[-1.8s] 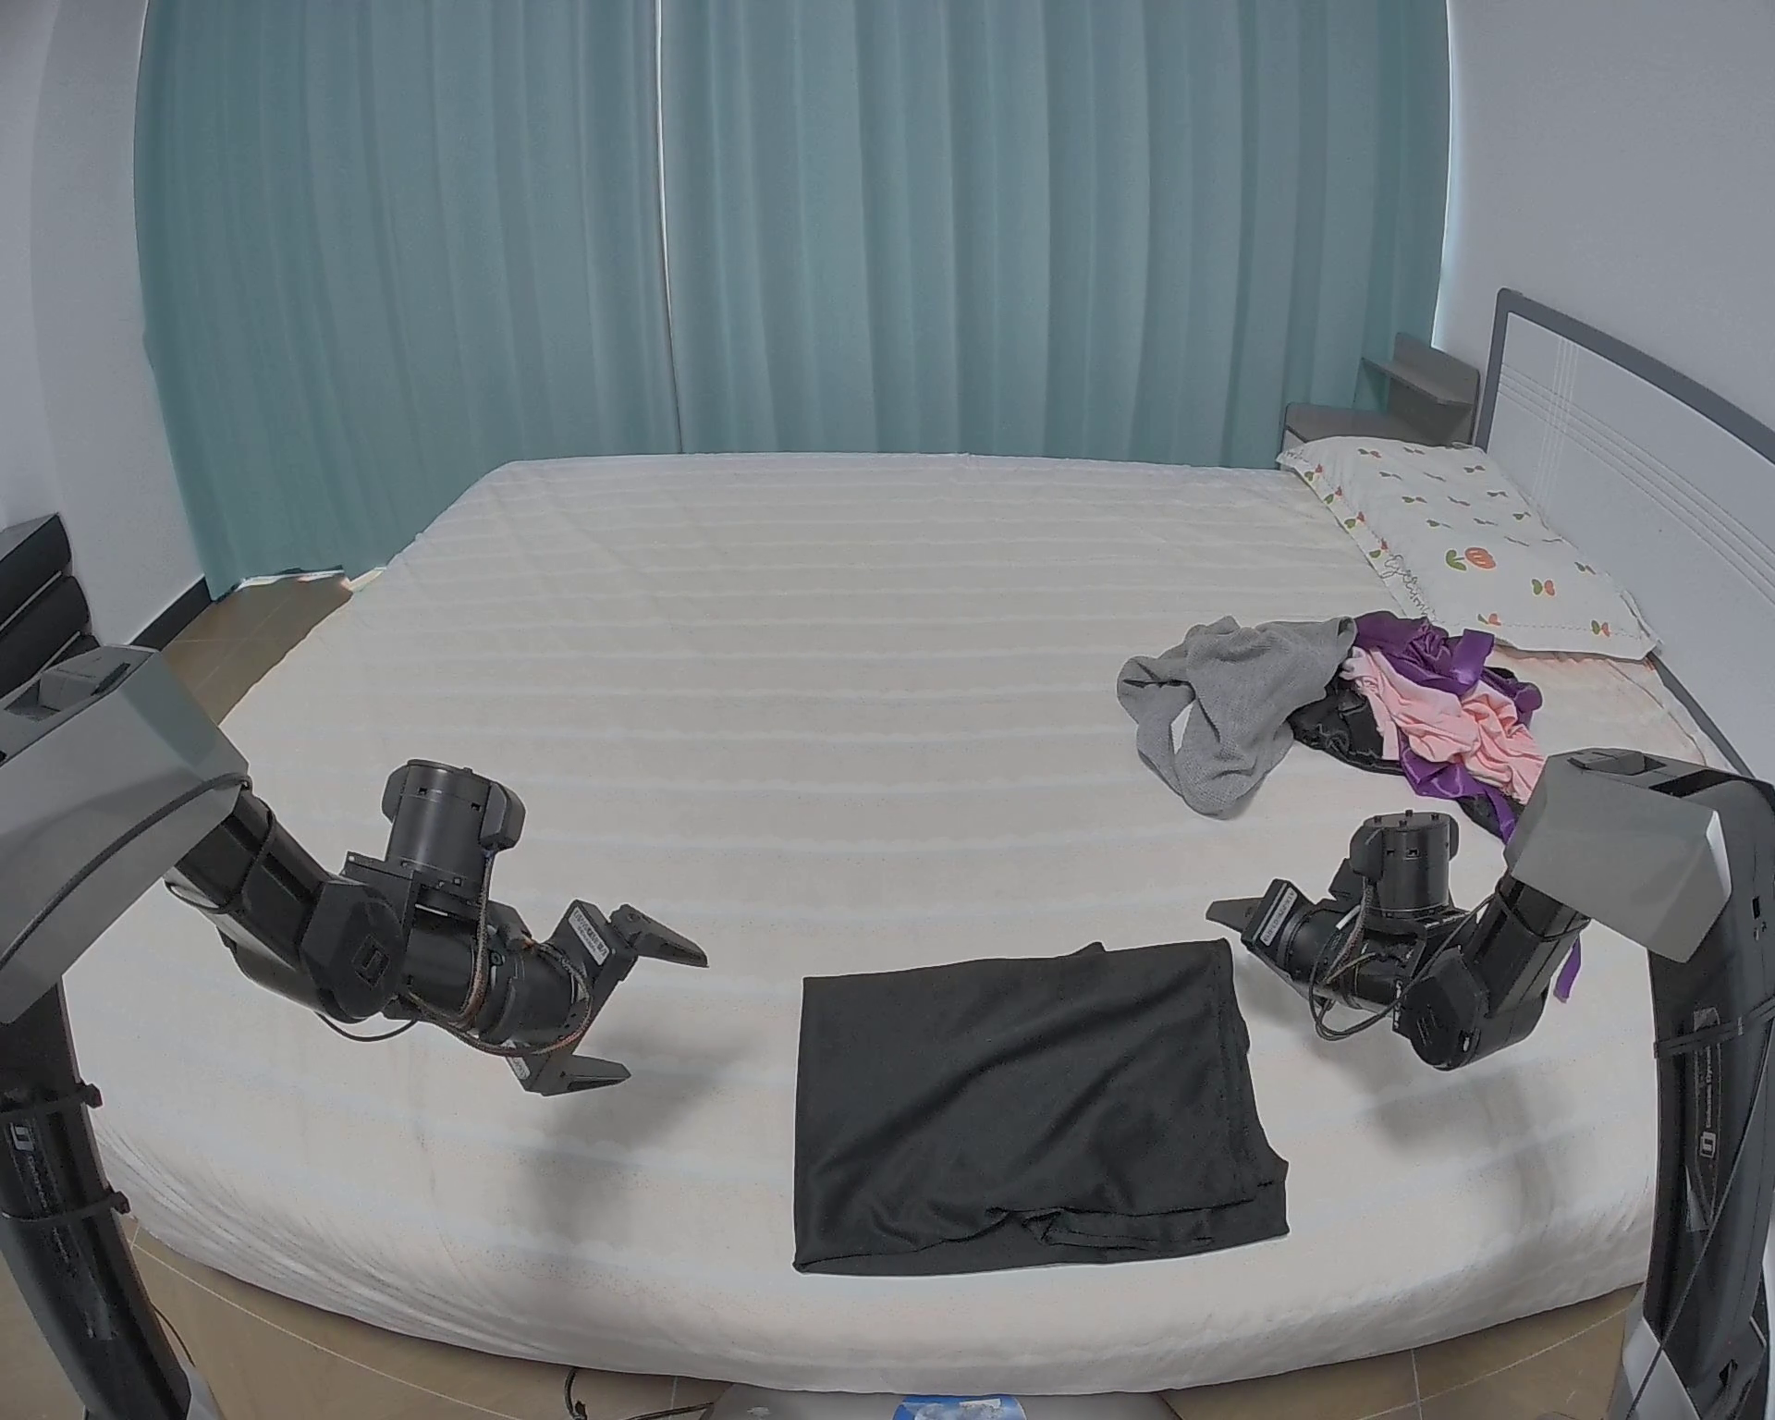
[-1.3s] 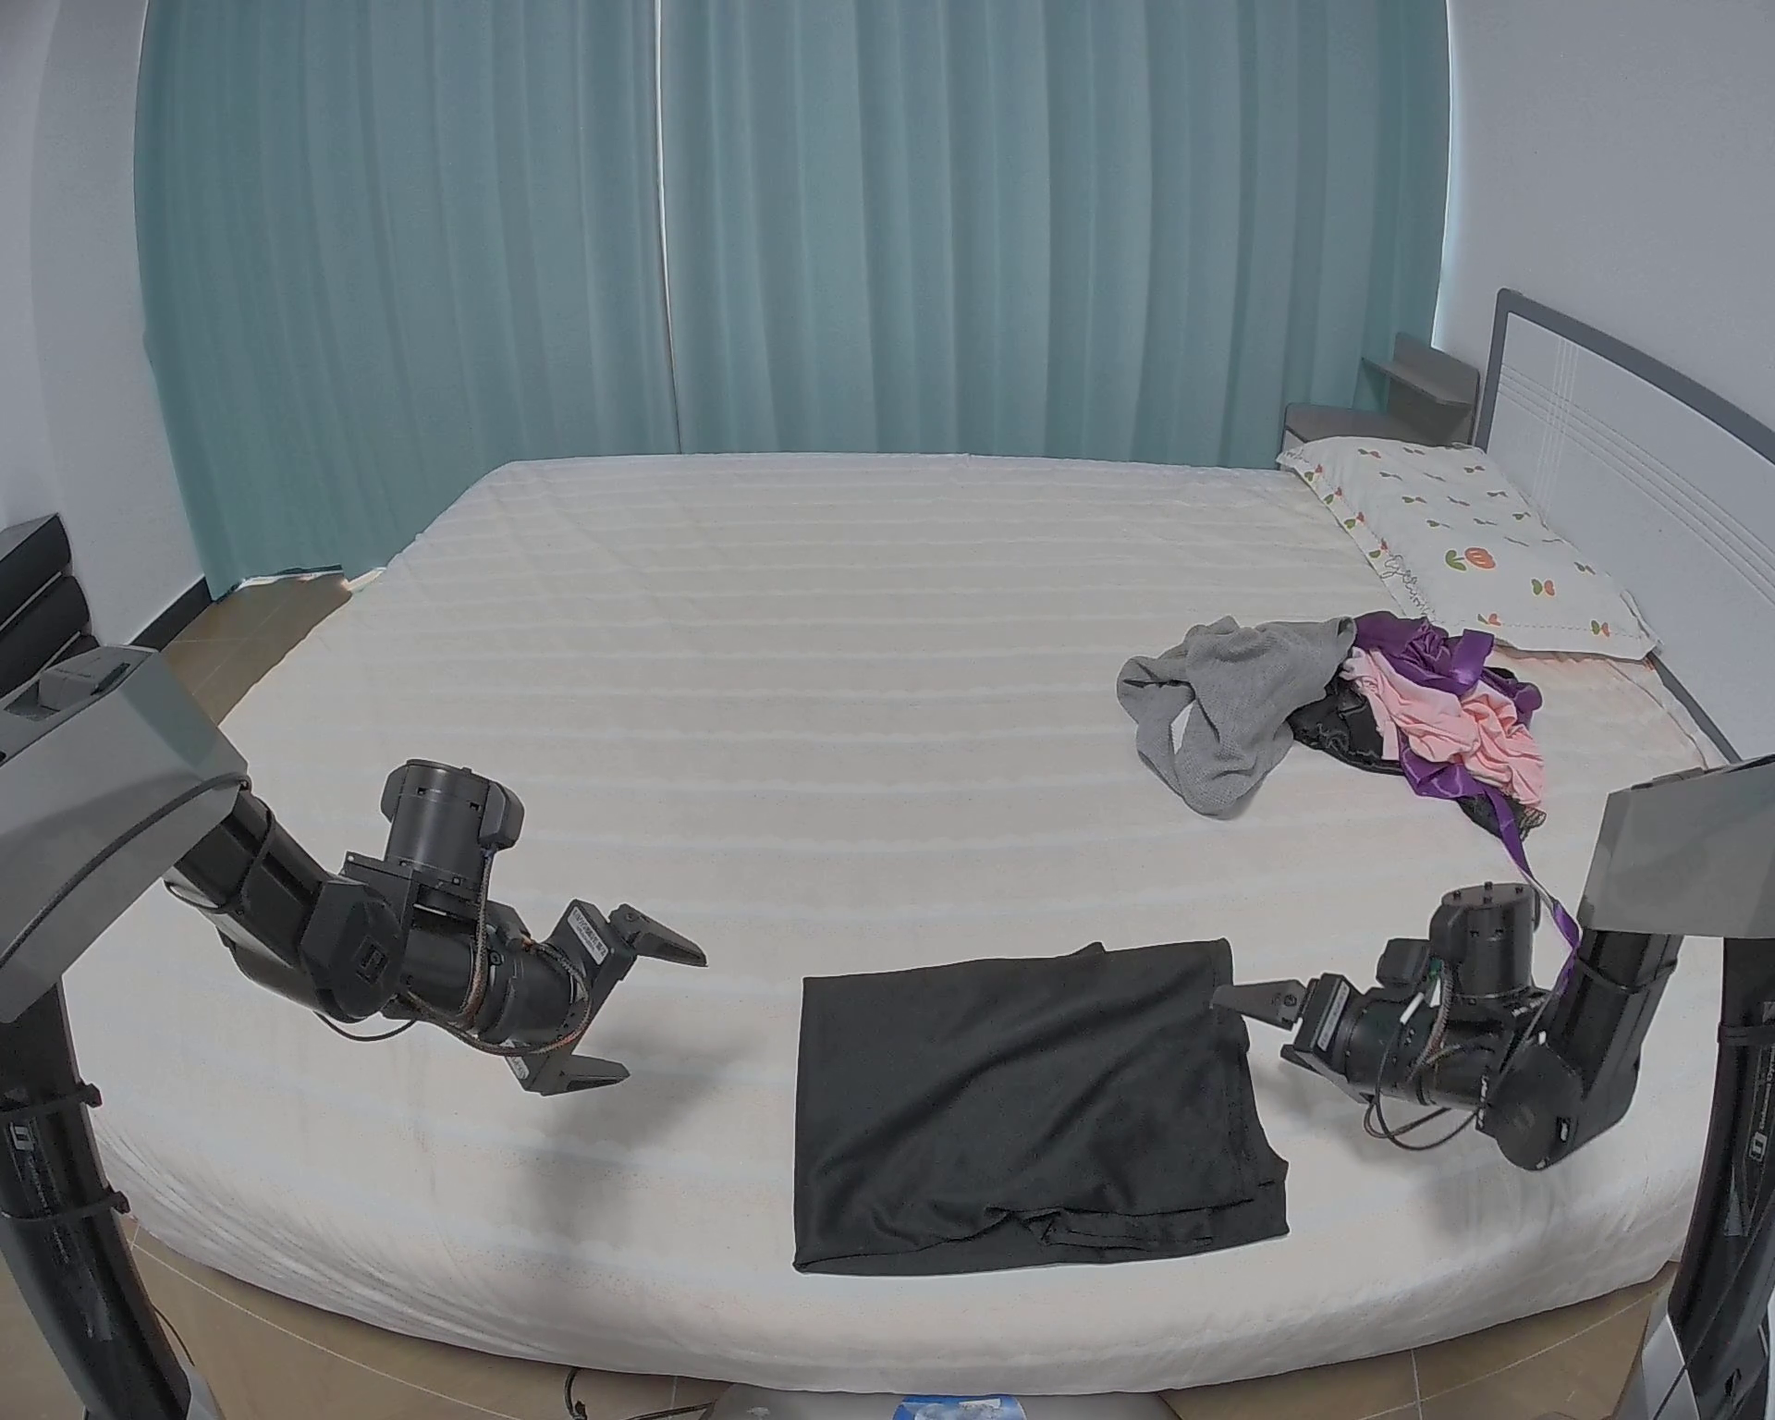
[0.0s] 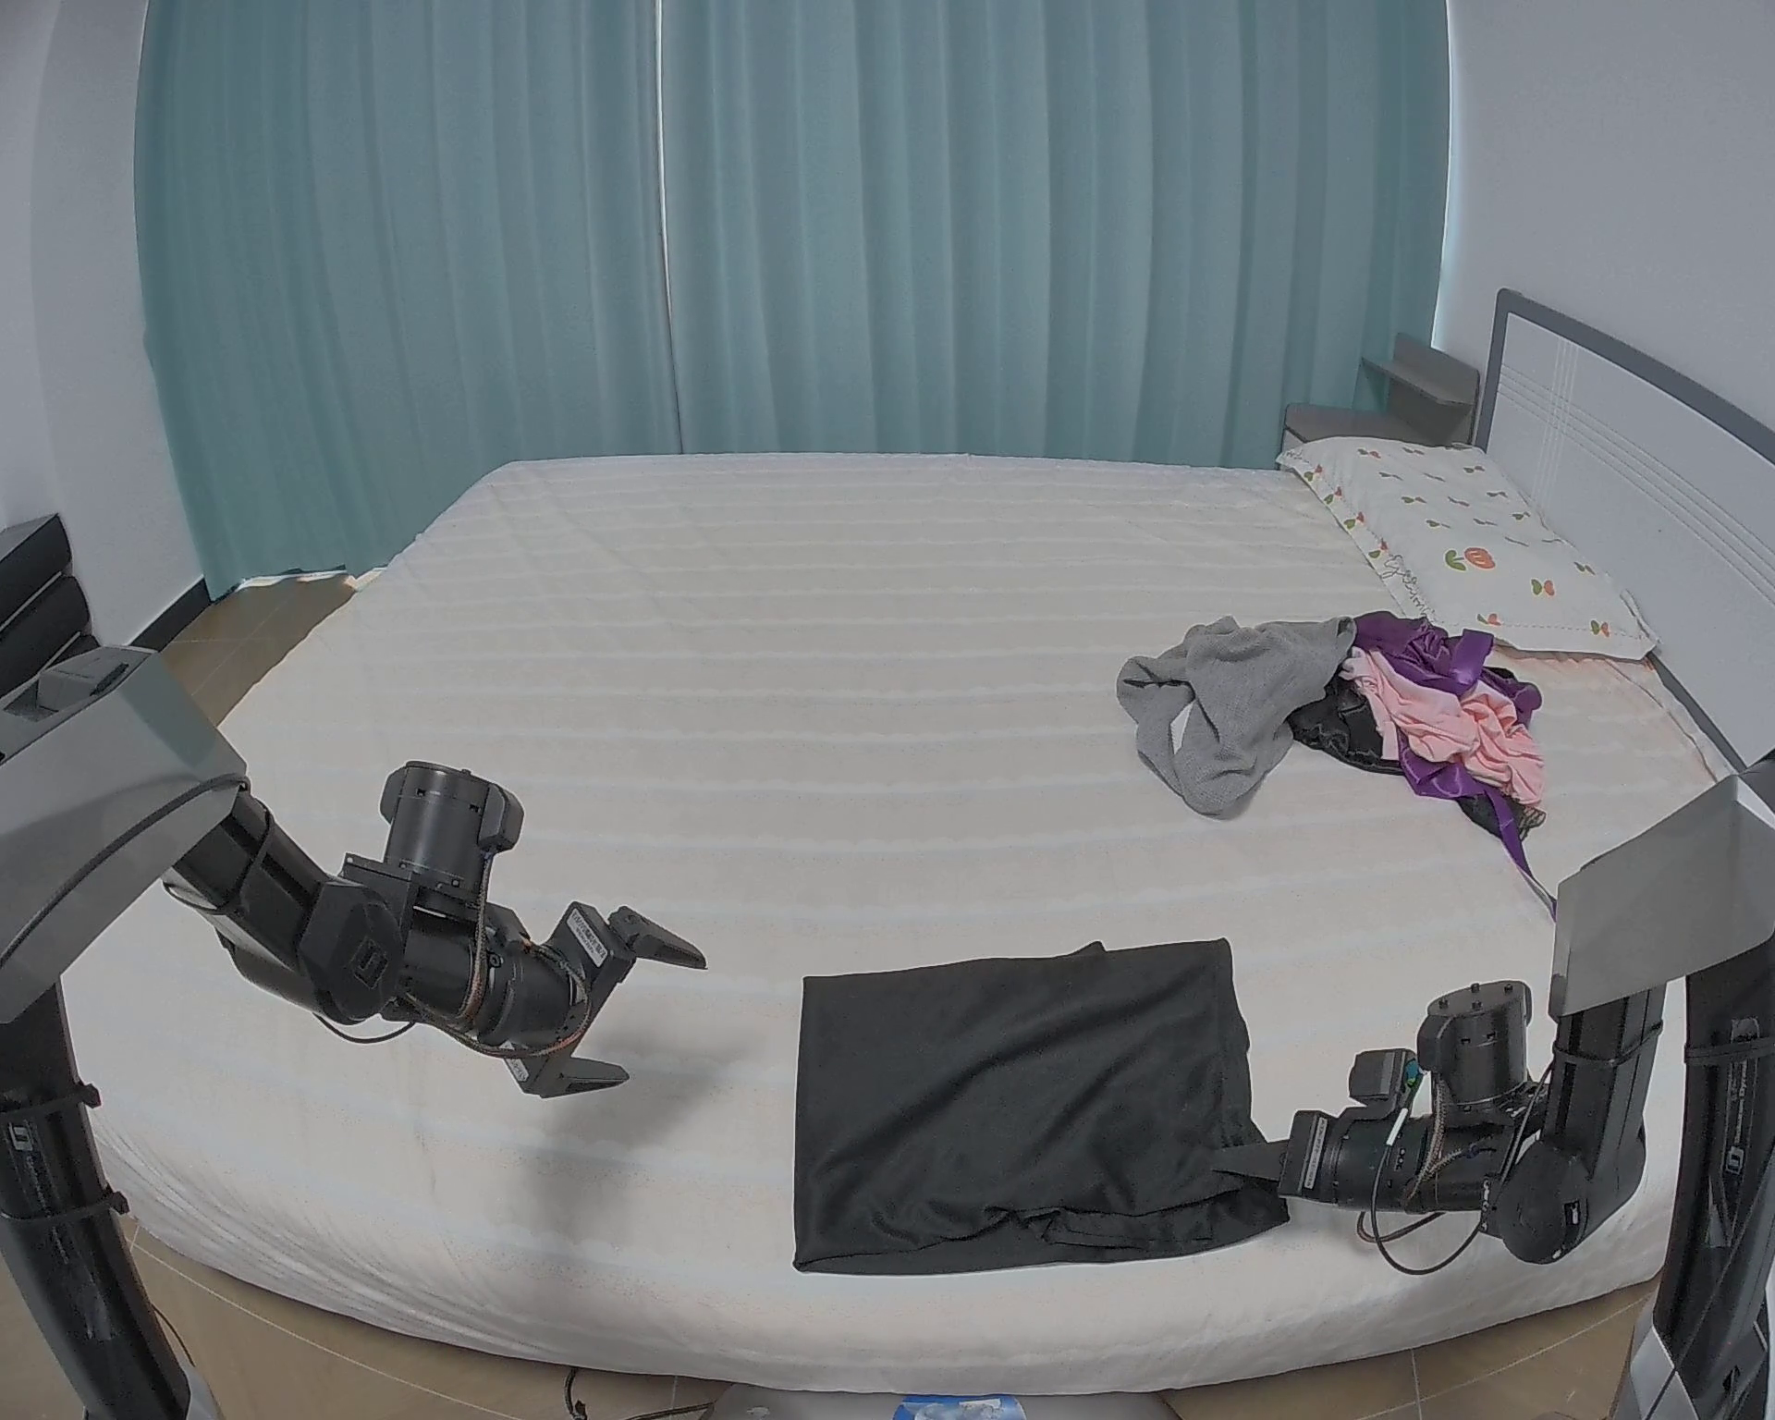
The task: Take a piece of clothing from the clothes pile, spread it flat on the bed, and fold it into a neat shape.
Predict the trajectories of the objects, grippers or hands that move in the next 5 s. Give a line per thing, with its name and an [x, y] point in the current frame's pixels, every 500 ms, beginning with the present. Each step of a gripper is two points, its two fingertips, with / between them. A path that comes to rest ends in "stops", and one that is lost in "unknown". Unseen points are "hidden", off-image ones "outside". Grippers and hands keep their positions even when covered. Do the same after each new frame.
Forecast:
black trousers: [1029, 1112] [1032, 1113] [1046, 1116] [1046, 1118] [1044, 1096] [1006, 1081] [946, 1079] [933, 1087] stops
robot's left gripper: [625, 1075]/[700, 967] [624, 1075]/[699, 967] [623, 1076]/[698, 967] [624, 1076]/[699, 967] [627, 1072]/[698, 959] [632, 1060]/[701, 943] [636, 1042]/[708, 929] [642, 1023]/[740, 944] [658, 1011]/[746, 934] [649, 1010]/[734, 930] [650, 1003]/[736, 923]
robot's right gripper: [1216, 1152]/[1227, 1155] [1255, 1148]/[1261, 1150] [1282, 1161]/[1287, 1162] [1254, 1150]/[1329, 1159] [1259, 1105]/[1329, 1127] [1258, 1074]/[1327, 1101] [1225, 1025]/[1293, 1065] [1133, 966]/[1210, 1011] [1065, 912]/[1147, 963] [1081, 933]/[1094, 941] [1116, 913]/[1121, 916]

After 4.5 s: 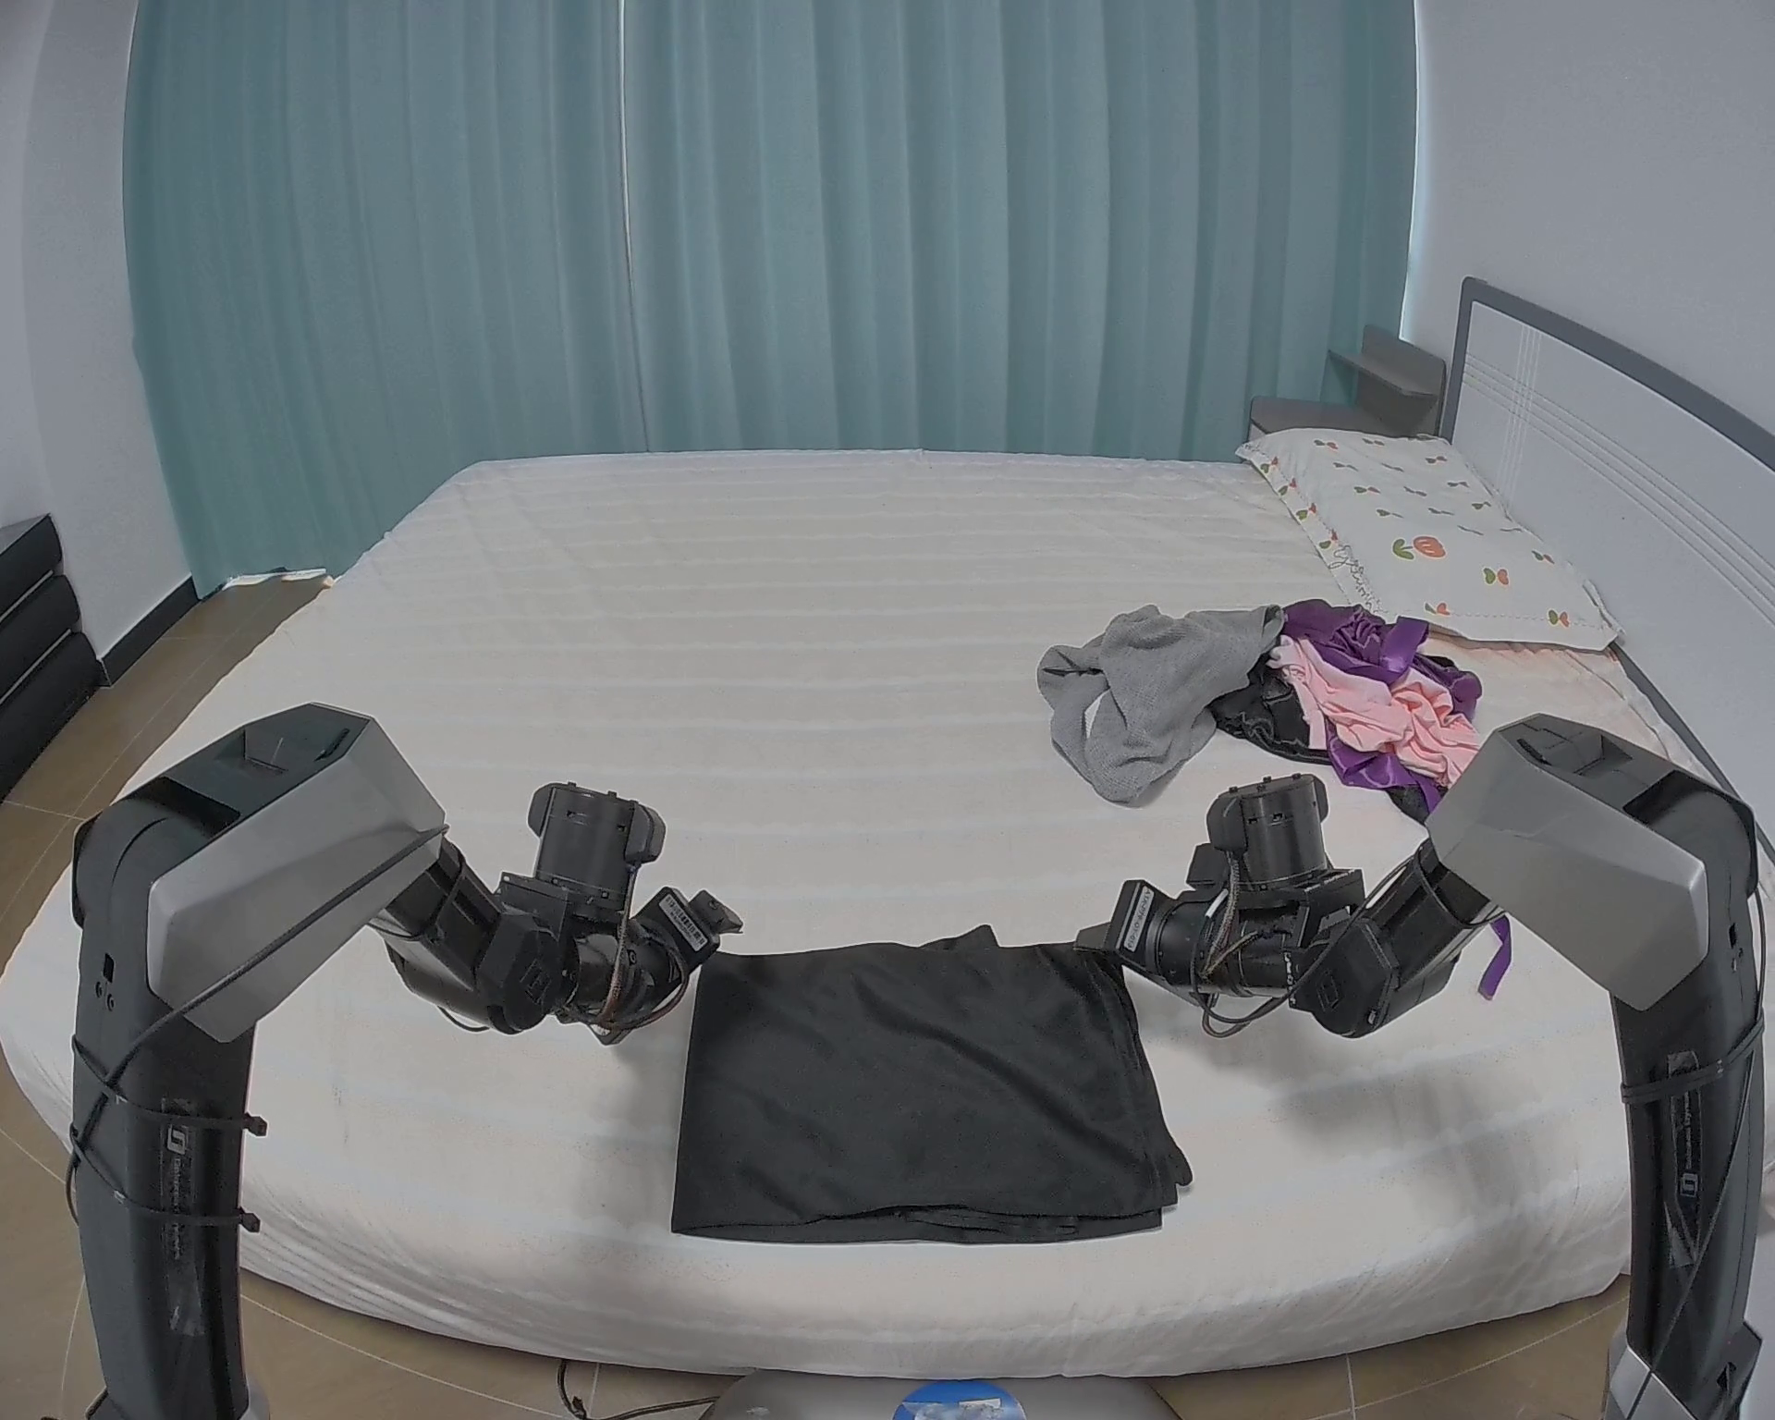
robot's left gripper: [649, 1010]/[734, 930] [650, 1003]/[736, 923] [660, 992]/[746, 913] [678, 978]/[763, 900] [707, 967]/[754, 926] [713, 946]/[718, 942] [701, 951]/[716, 937] [657, 978]/[734, 896] [609, 1037]/[676, 938] stops
robot's right gripper: [1081, 933]/[1094, 941] [1116, 913]/[1121, 916] [1135, 910]/[1140, 913] [1133, 916]/[1137, 919] [1131, 917]/[1136, 920] [1131, 914]/[1135, 917] [1126, 916]/[1140, 925] [1102, 922]/[1186, 976] [1119, 1085]/[1208, 1126] [1113, 1135]/[1193, 1164] [1164, 1162]/[1170, 1164]

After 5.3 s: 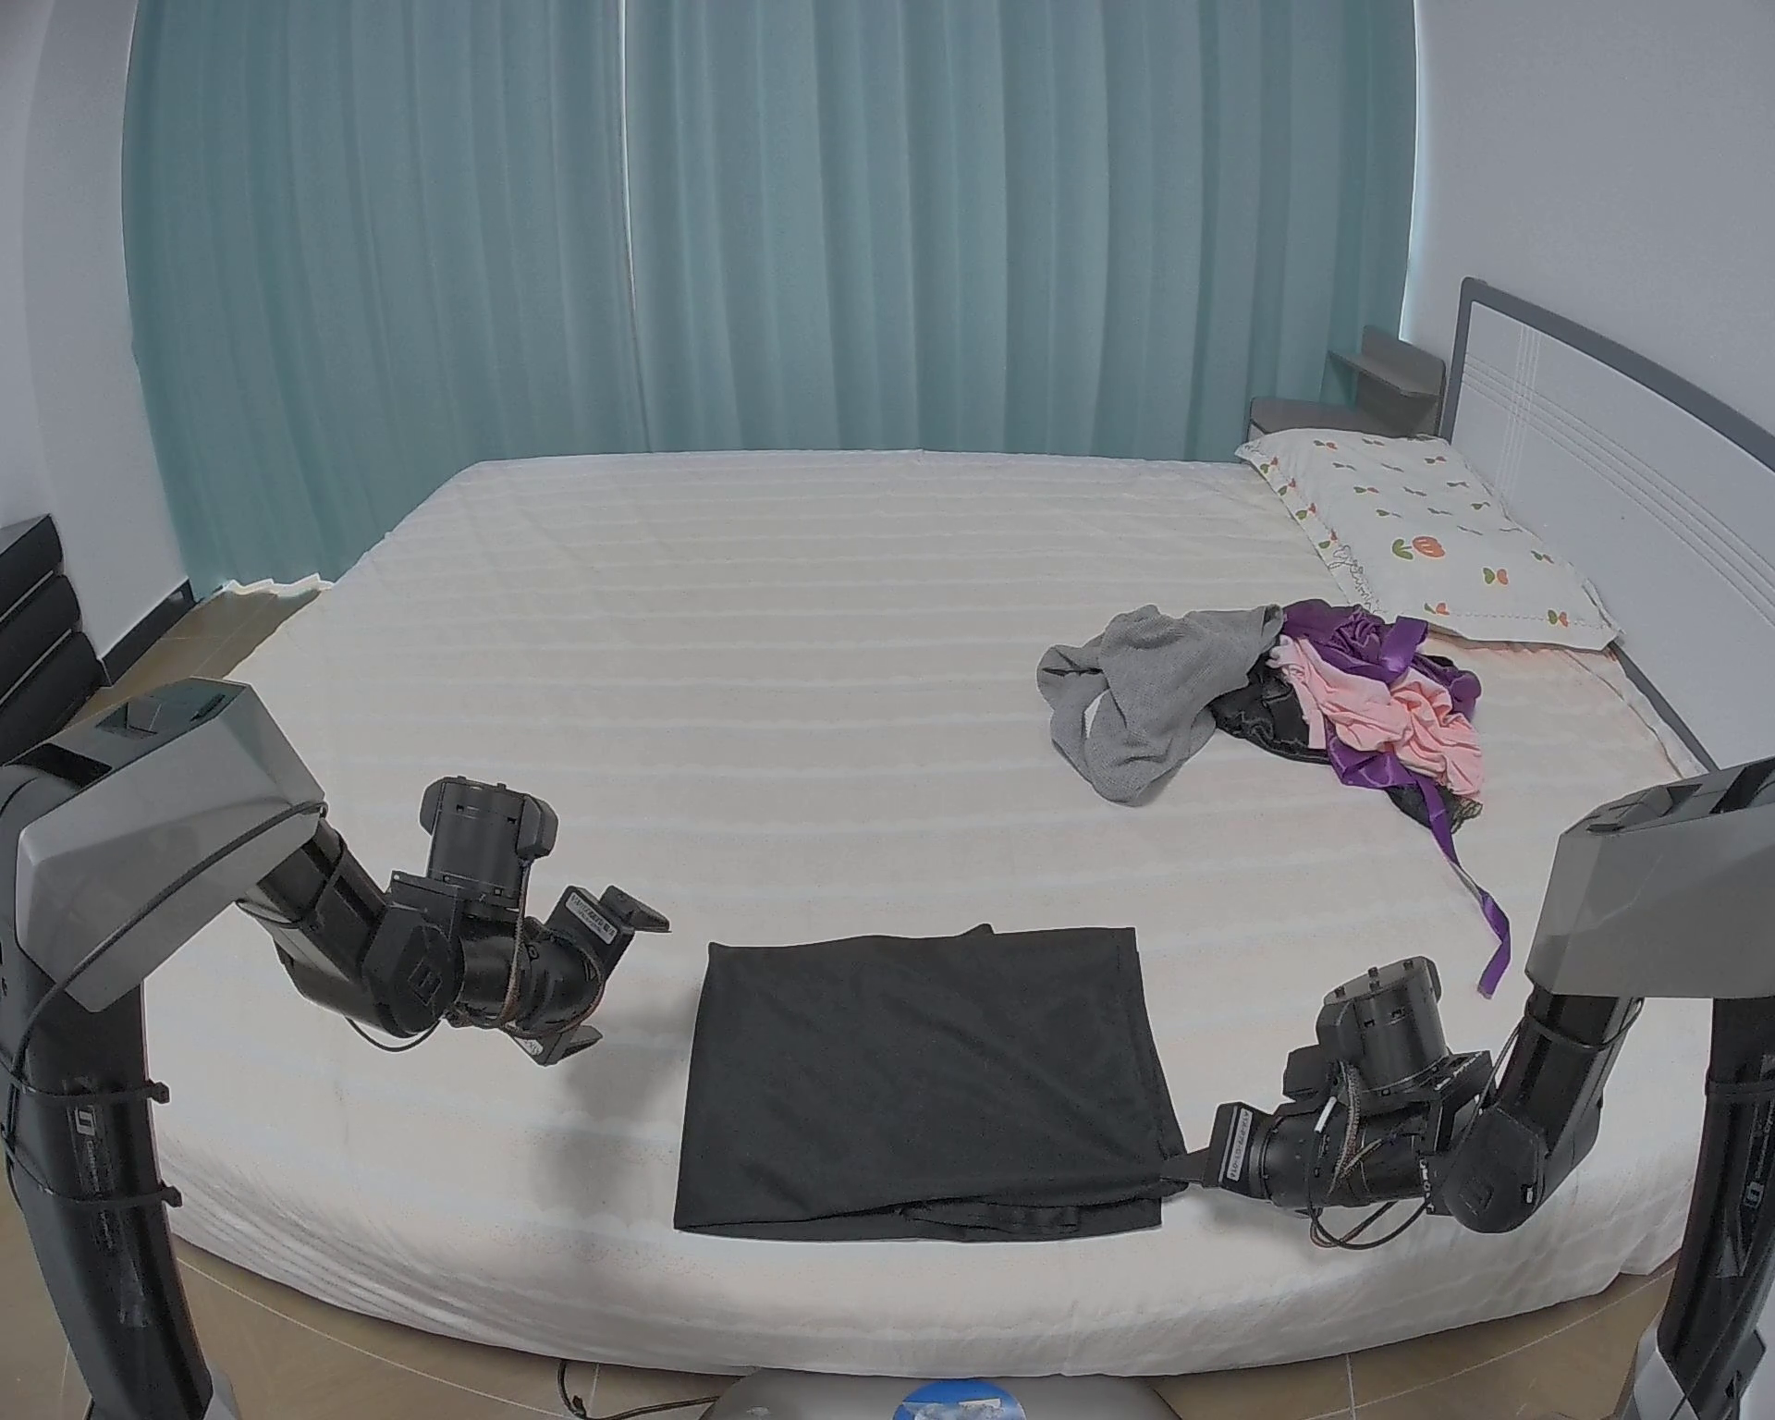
robot's left gripper: [597, 1034]/[663, 930] [601, 1048]/[670, 947] [622, 1065]/[711, 990] [641, 1072]/[736, 1010] [656, 1079]/[755, 1025] [673, 1081]/[776, 1034] [723, 1062]/[729, 1060] [712, 1056]/[717, 1053] [713, 1053]/[718, 1050] [702, 1052]/[708, 1049] [692, 1047]/[698, 1044]
robot's right gripper: [1167, 1164]/[1174, 1166] [1150, 1115]/[1239, 1157] [1188, 1055]/[1264, 1112] stops

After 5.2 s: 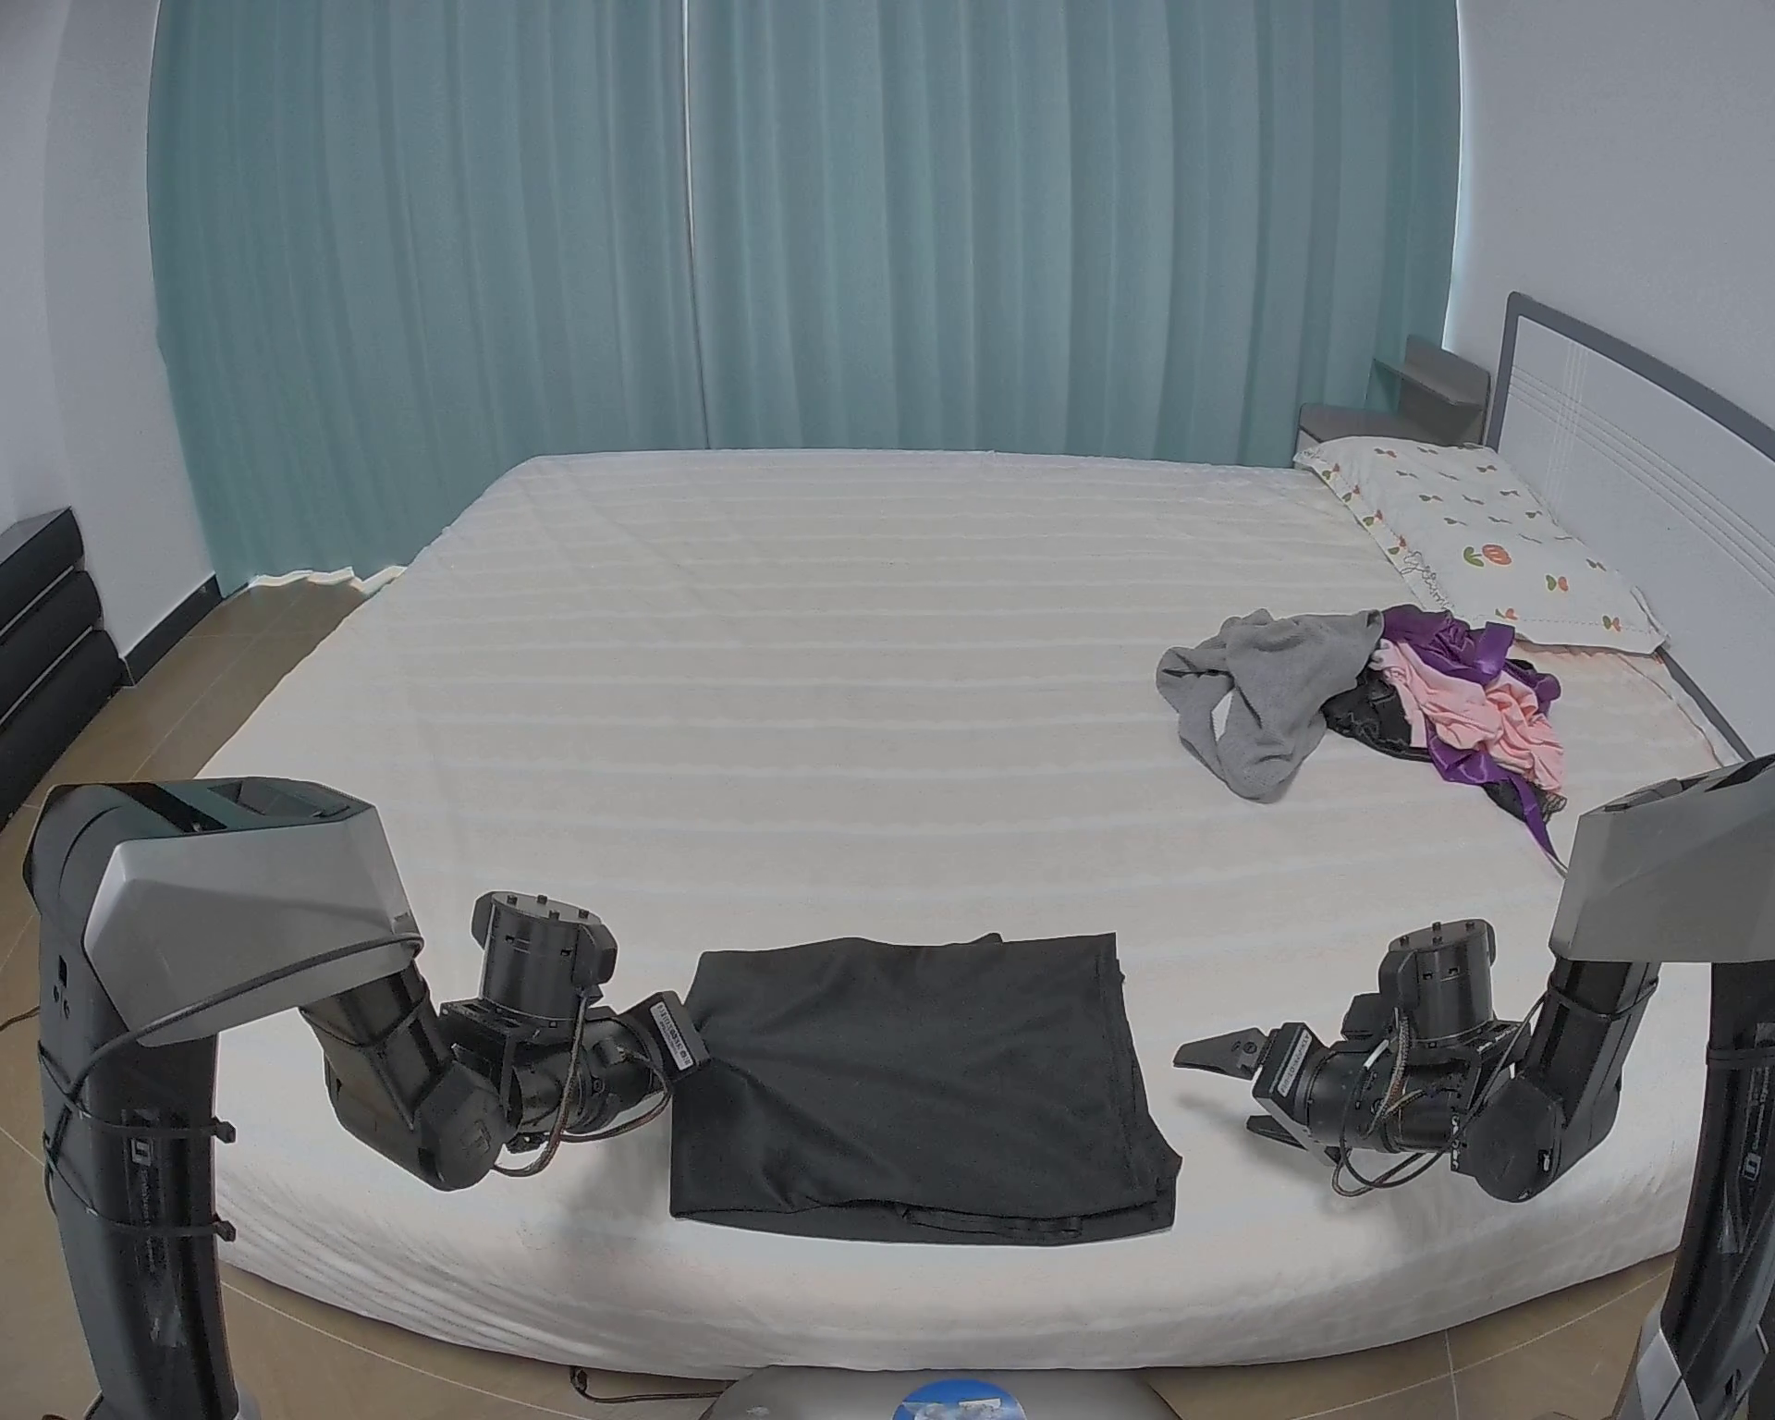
robot's left gripper: [686, 1047]/[692, 1044] [677, 1049]/[682, 1046] [674, 1062]/[680, 1059] [677, 1079]/[692, 1070] [634, 1097]/[731, 1035] [598, 1072]/[677, 985] [494, 1014]/[565, 913] [288, 871]/[373, 767] [27, 877]/[117, 818] outside outside
robot's right gripper: [1181, 1051]/[1251, 1116] [1181, 1049]/[1251, 1114] [1181, 1049]/[1250, 1115] [1181, 1049]/[1251, 1114] [1180, 1052]/[1251, 1117] [1178, 1051]/[1249, 1116] [1229, 986]/[1301, 1054] [1446, 881]/[1523, 921] [1641, 1055]/[1717, 1031] [1715, 1180]/outside outside

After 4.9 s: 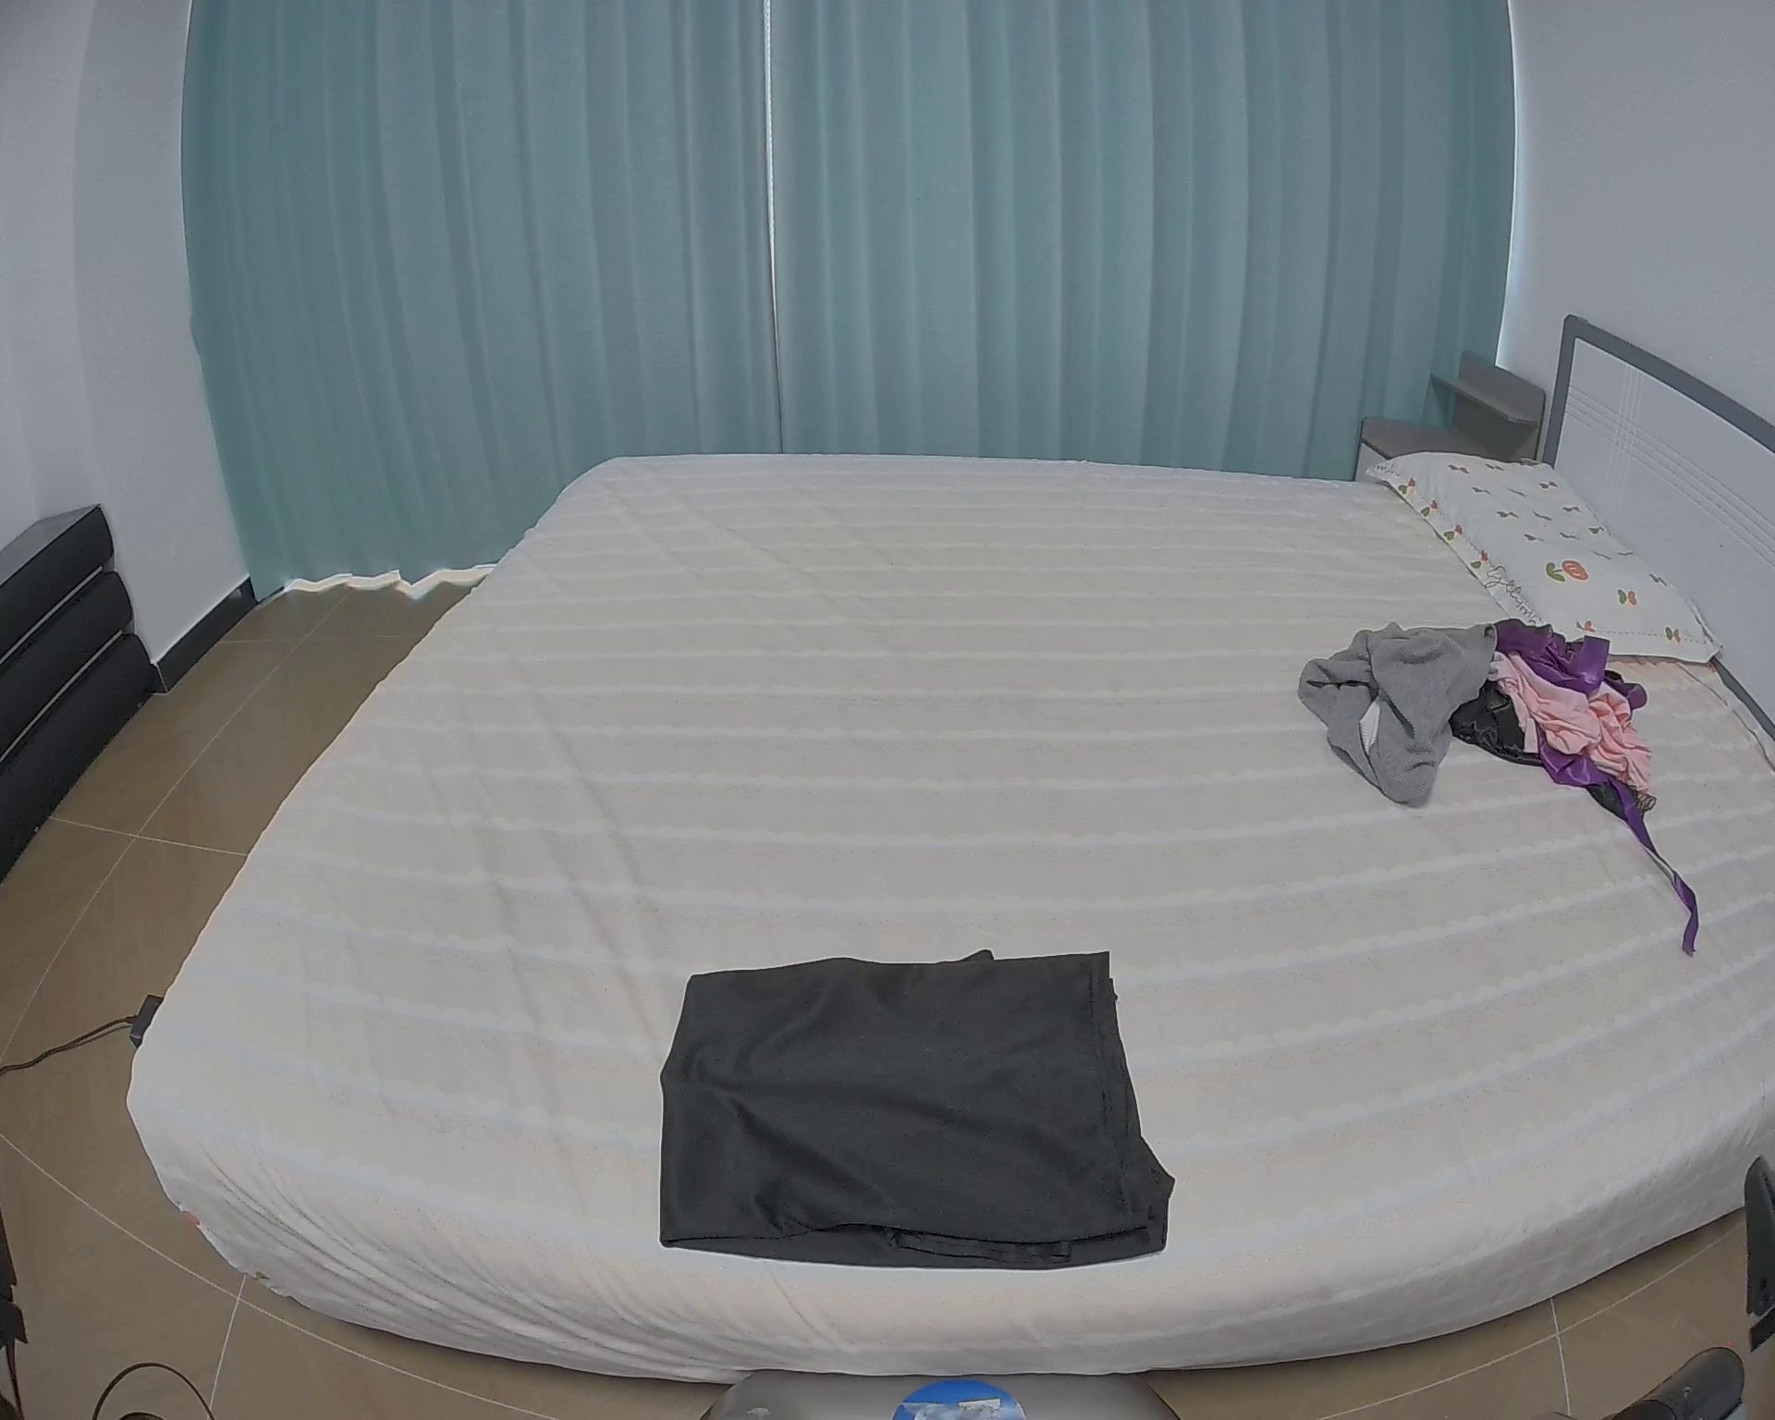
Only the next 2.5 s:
robot's left gripper: outside outside/[9, 1094] [48, 1156]/[176, 1222] [87, 1181]/[211, 1250] stops
robot's right gripper: [1759, 1153]/outside [1769, 1094]/outside [1685, 1174]/outside [1654, 1208]/[1754, 1138] [1665, 1195]/[1760, 1129] [1666, 1195]/[1760, 1129]

